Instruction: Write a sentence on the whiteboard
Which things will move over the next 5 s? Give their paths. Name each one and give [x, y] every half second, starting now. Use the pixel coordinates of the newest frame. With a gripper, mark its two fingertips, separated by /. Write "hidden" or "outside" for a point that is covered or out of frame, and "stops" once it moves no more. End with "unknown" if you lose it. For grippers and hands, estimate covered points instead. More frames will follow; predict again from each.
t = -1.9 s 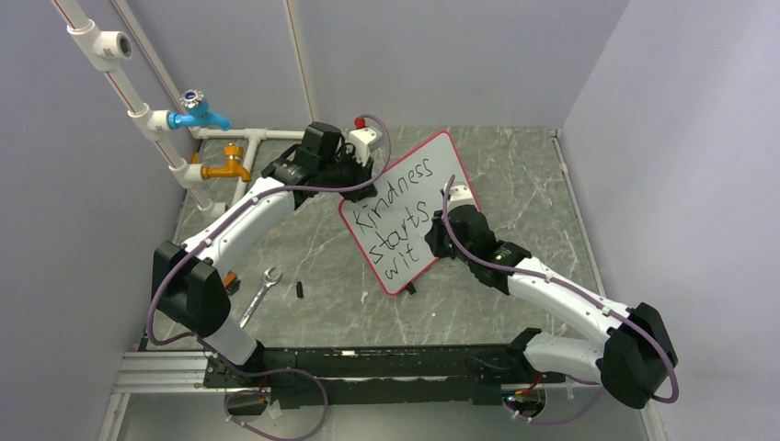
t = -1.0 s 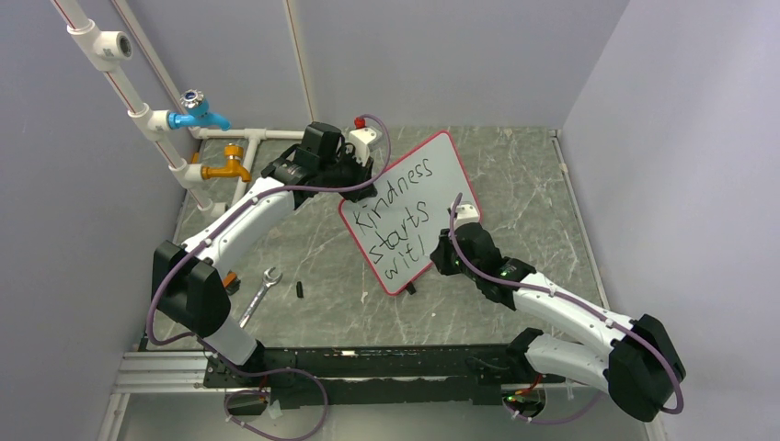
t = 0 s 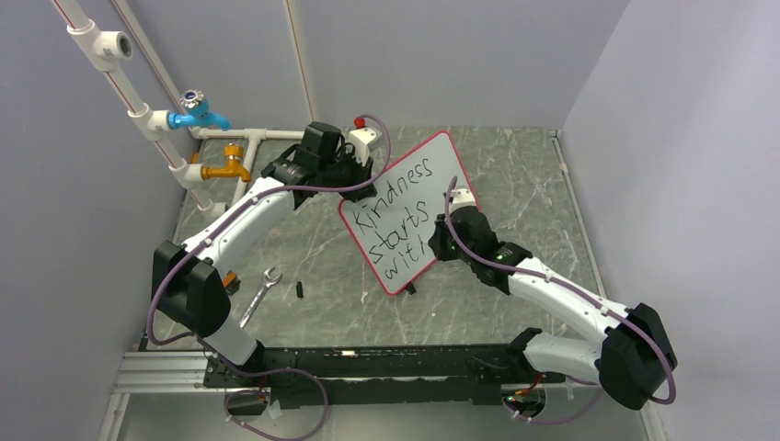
white marker pen: [438, 242] [439, 242] [444, 251] [454, 246] [460, 247] [461, 242] [462, 236] [459, 234] [454, 231] [446, 231] [443, 232]
robot's right gripper: [431, 241]/[434, 241] [434, 241]/[436, 241] [439, 249]/[441, 249] [448, 243]/[450, 243] [454, 241]/[456, 241] [455, 241]/[457, 241] [453, 231]/[455, 231] [453, 230]/[455, 230] [448, 228]/[450, 228] [438, 228]/[440, 228] [435, 230]/[437, 229]

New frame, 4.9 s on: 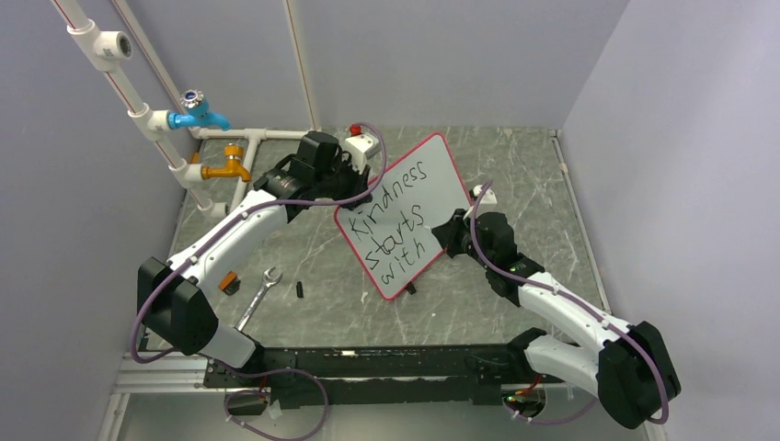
white marker pen: [442, 231] [446, 239] [447, 233] [446, 225] [447, 228] [450, 240] [453, 250] [451, 251] [448, 247] [452, 237] [453, 229]
robot's right gripper: [435, 229]/[437, 229] [438, 236]/[440, 236] [441, 232]/[443, 232] [439, 222]/[442, 222] [440, 222]/[442, 222] [444, 238]/[446, 238] [446, 249]/[448, 249] [444, 249]/[446, 249] [438, 242]/[440, 242] [446, 230]/[448, 230] [448, 225]/[450, 225]

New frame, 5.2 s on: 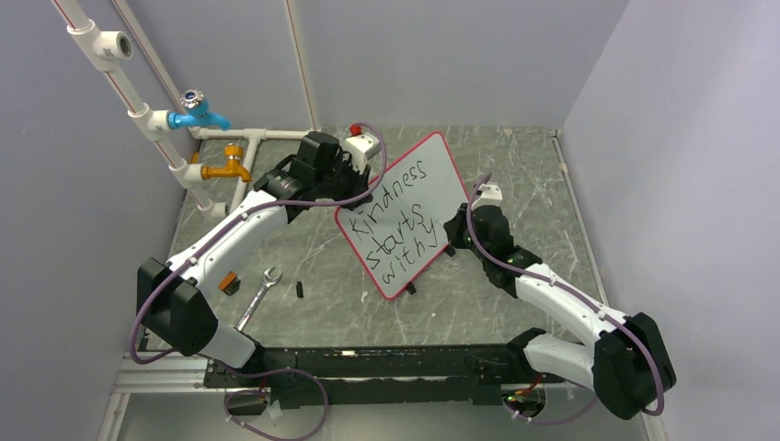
robot's right gripper: [447, 224]/[449, 224] [445, 224]/[447, 224] [445, 228]/[447, 229] [448, 231]/[450, 231] [449, 223]/[452, 223] [446, 221]/[449, 221] [449, 218]/[451, 218] [455, 216]/[457, 216] [450, 207]/[452, 208] [450, 211]/[452, 211] [453, 222]/[455, 222]

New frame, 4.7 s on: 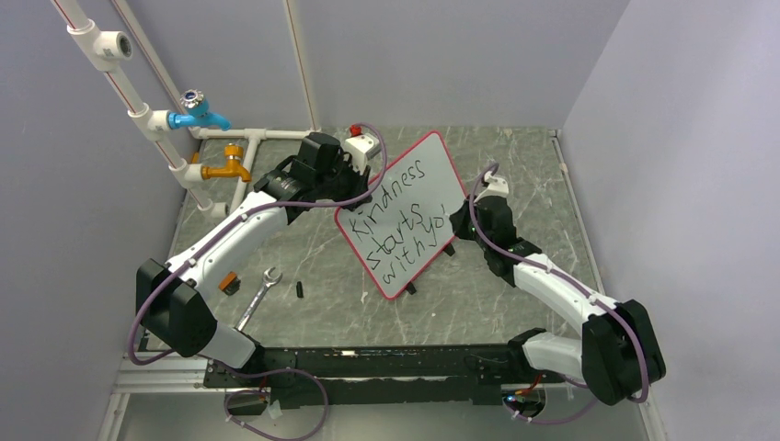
red-framed whiteboard: [406, 214] [406, 214] [406, 214] [405, 214] [405, 214] [405, 214] [405, 214] [405, 215] [406, 215] [405, 221] [430, 240]
white marker pen: [458, 218] [461, 224] [462, 217] [460, 209] [460, 211] [463, 217] [466, 219] [471, 218] [491, 205] [496, 205] [498, 207]
robot's left gripper: [366, 195]/[369, 197] [366, 195]/[369, 197] [366, 195]/[369, 197] [366, 195]/[369, 198] [365, 195]/[368, 198] [365, 196]/[368, 198] [365, 196]/[368, 198] [365, 196]/[368, 198] [365, 198]/[368, 200] [361, 205]/[364, 207] [379, 225]/[382, 227]
robot's right gripper: [452, 217]/[454, 217] [455, 224]/[457, 224] [455, 215]/[458, 216] [454, 204]/[456, 204] [454, 209]/[456, 210] [456, 217]/[458, 218] [458, 221]/[460, 221] [469, 213]/[471, 214] [487, 195]/[490, 196] [490, 202]/[493, 203] [492, 206]/[494, 207]

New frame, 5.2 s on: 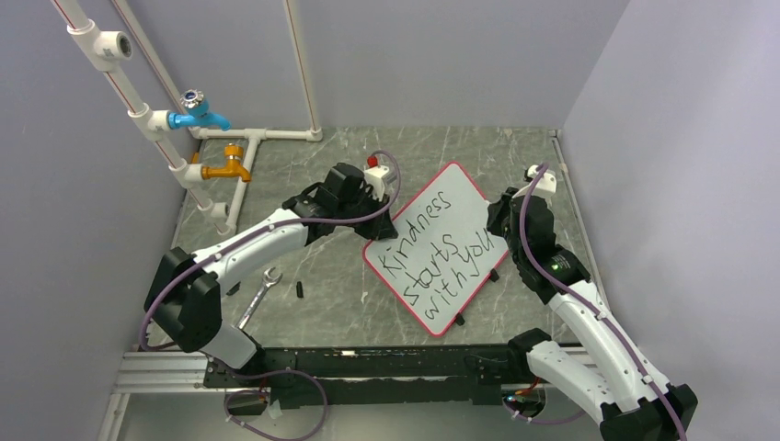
robot's left gripper: [392, 234]/[395, 235] [391, 234]/[395, 237] [383, 238]/[390, 243] [380, 237]/[389, 244] [374, 224]/[390, 235] [297, 232]/[332, 241] [275, 288]/[307, 285] [284, 296]/[309, 291] [293, 293]/[308, 290] [295, 292]/[302, 291] [304, 288]/[304, 288]

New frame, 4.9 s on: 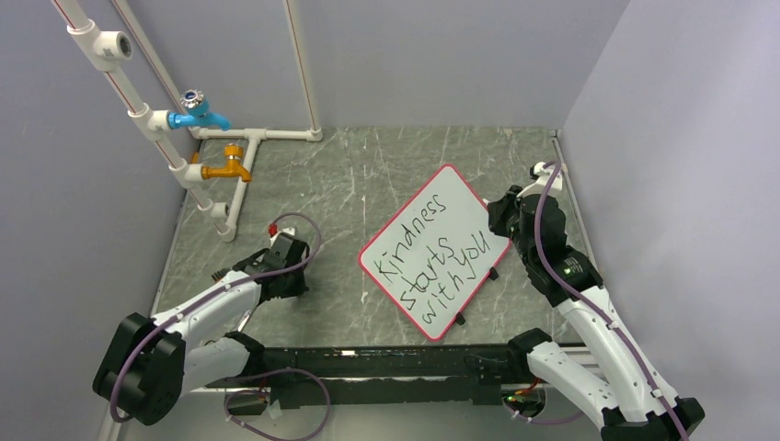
white marker pen: [498, 208] [486, 210] [473, 211] [458, 212] [442, 216] [415, 231] [396, 241] [391, 241] [389, 240] [388, 241] [383, 242]
robot's left gripper: [301, 289]/[301, 289] [322, 274]/[322, 274] [317, 261]/[317, 261] [319, 236]/[319, 236] [344, 236]/[344, 236] [351, 248]/[351, 248] stops
robot's right gripper: [492, 205]/[495, 205] [484, 206]/[486, 206] [463, 206]/[465, 206] [450, 207]/[452, 207] [433, 213]/[434, 212] [403, 230]/[404, 229] [386, 240]/[387, 238] [382, 240]/[383, 238] [381, 240]/[382, 239] [379, 241]/[381, 240] [374, 242]/[376, 241]

